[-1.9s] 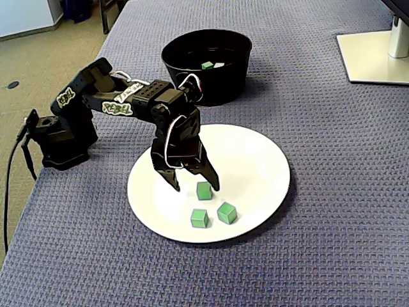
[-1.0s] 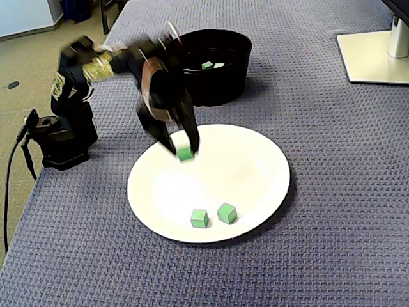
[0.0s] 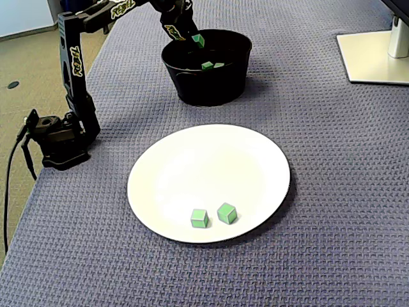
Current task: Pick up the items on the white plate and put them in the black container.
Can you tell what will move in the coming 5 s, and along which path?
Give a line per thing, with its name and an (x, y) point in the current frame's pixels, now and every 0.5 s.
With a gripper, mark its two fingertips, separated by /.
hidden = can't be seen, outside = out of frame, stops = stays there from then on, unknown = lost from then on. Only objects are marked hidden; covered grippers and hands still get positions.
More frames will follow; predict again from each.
green cube: (199, 218) (199, 218) (199, 218) (199, 218) (199, 218) (199, 219) (197, 221) (193, 174) (180, 55) (180, 7) (199, 54)
gripper: (198, 47)/(199, 46) (184, 46)/(188, 32) (163, 166)/(178, 150) (170, 236)/(189, 219) (194, 230)/(212, 212) (198, 231)/(212, 217) (198, 231)/(200, 229) (190, 219)/(192, 218) (177, 67)/(179, 65) (186, 12)/(186, 10) (205, 59)/(205, 57)

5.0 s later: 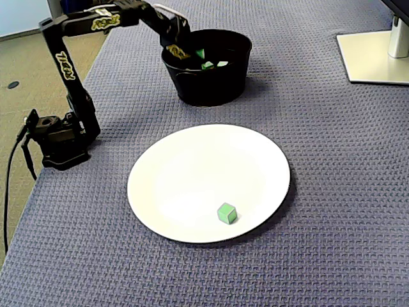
green cube: (227, 213) (227, 213) (227, 213) (227, 213) (227, 213) (228, 211) (214, 159) (197, 94) (180, 29) (194, 29) (207, 50)
gripper: (205, 59)/(205, 57) (195, 45)/(206, 21) (166, 139)/(203, 110) (202, 221)/(236, 196) (224, 233)/(250, 210) (227, 224)/(248, 203) (227, 224)/(239, 212) (223, 224)/(225, 222) (175, 75)/(176, 73) outside (207, 63)/(208, 62)

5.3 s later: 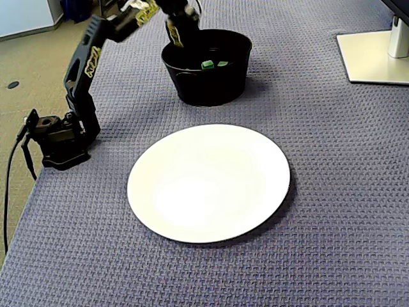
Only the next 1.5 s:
gripper: (191, 61)/(201, 50) (163, 50)/(169, 34) (160, 130)/(165, 116) (127, 145)/(133, 131)

